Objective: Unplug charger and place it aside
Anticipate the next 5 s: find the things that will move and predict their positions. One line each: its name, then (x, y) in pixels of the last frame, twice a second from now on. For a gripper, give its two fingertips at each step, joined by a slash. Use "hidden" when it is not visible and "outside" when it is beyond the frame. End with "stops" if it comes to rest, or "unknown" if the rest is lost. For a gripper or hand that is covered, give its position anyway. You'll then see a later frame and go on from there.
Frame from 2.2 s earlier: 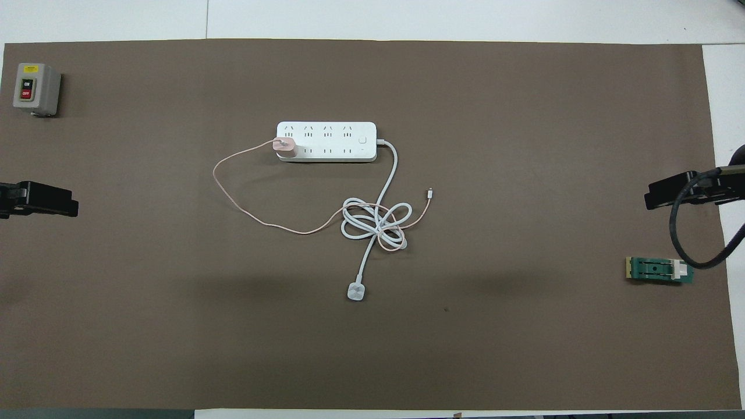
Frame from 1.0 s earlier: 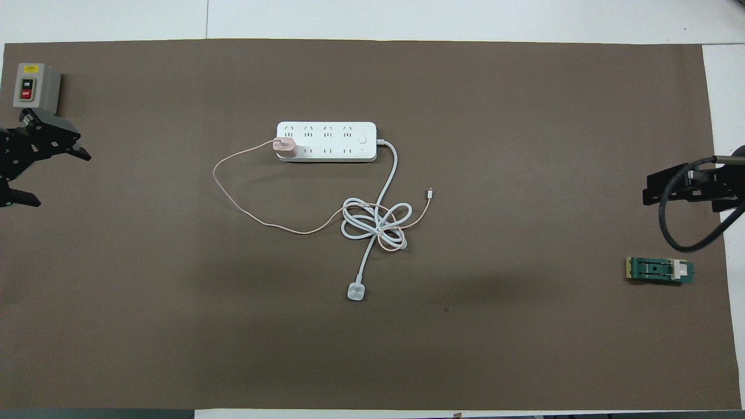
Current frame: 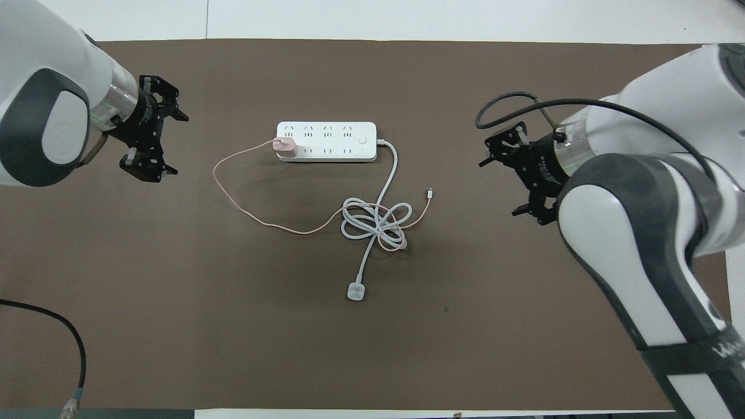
robot's left gripper: (206, 119)/(200, 166) (278, 116)/(278, 159) (298, 115)/(295, 155) (292, 114)/(286, 155) (286, 114)/(278, 154) (282, 118)/(273, 157) (283, 117)/(275, 156) (284, 123)/(278, 153) (281, 139)/(278, 152) stops
robot's right gripper: (462, 199)/(443, 152) (386, 168)/(385, 123) (357, 163)/(357, 123) stops

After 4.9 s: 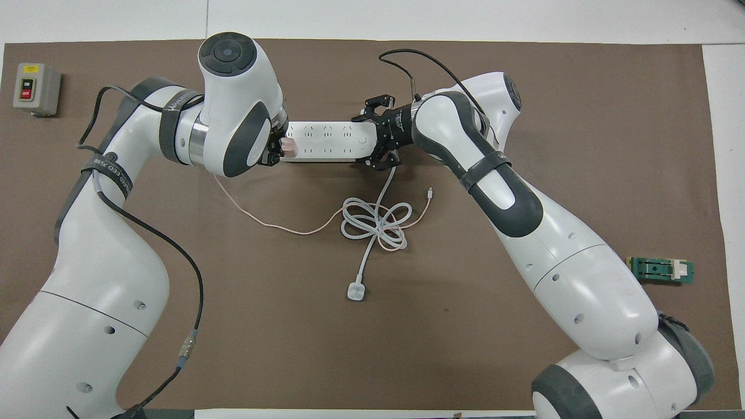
pink charger: (284, 147) (270, 133) (261, 125) (259, 130) (230, 149) (184, 175) (163, 211) (161, 232) (156, 235) (152, 233) (149, 228)
robot's left gripper: (281, 139)/(279, 152) (275, 131)/(272, 144) (255, 121)/(253, 135) (256, 123)/(252, 136) (236, 130)/(227, 141) (185, 167)/(172, 175) (165, 213)/(152, 217) (166, 224)/(154, 227) (161, 223)/(144, 227) (130, 213)/(92, 220) (66, 184)/(16, 201)
robot's right gripper: (358, 159)/(354, 123) (358, 159)/(354, 123) (358, 159)/(354, 123) (358, 160)/(353, 123) (351, 162)/(346, 124) (357, 158)/(352, 120) (399, 140)/(394, 97) (476, 124)/(468, 75) (535, 131)/(514, 77) (599, 137)/(553, 105) (666, 123)/(606, 124)

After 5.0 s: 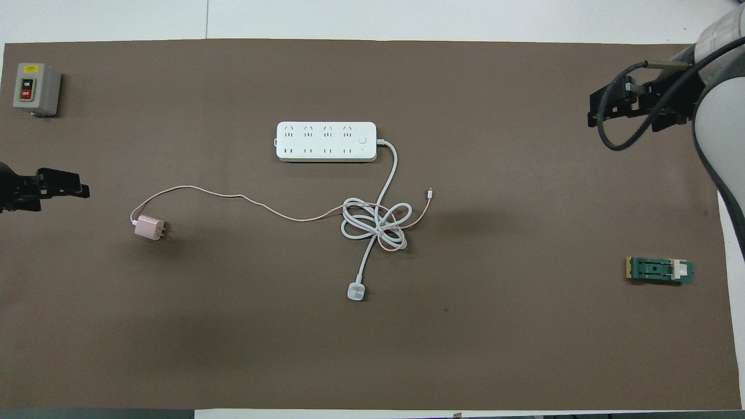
robot's left gripper: (65, 183)/(15, 201) (45, 177)/outside (34, 169)/outside (63, 176)/outside (99, 189)/(38, 203) (105, 191)/(45, 202) (101, 193)/(40, 203) stops
robot's right gripper: (668, 123)/(607, 125) (701, 171)/(639, 175) (705, 180)/(643, 184) (719, 188)/(654, 192) stops

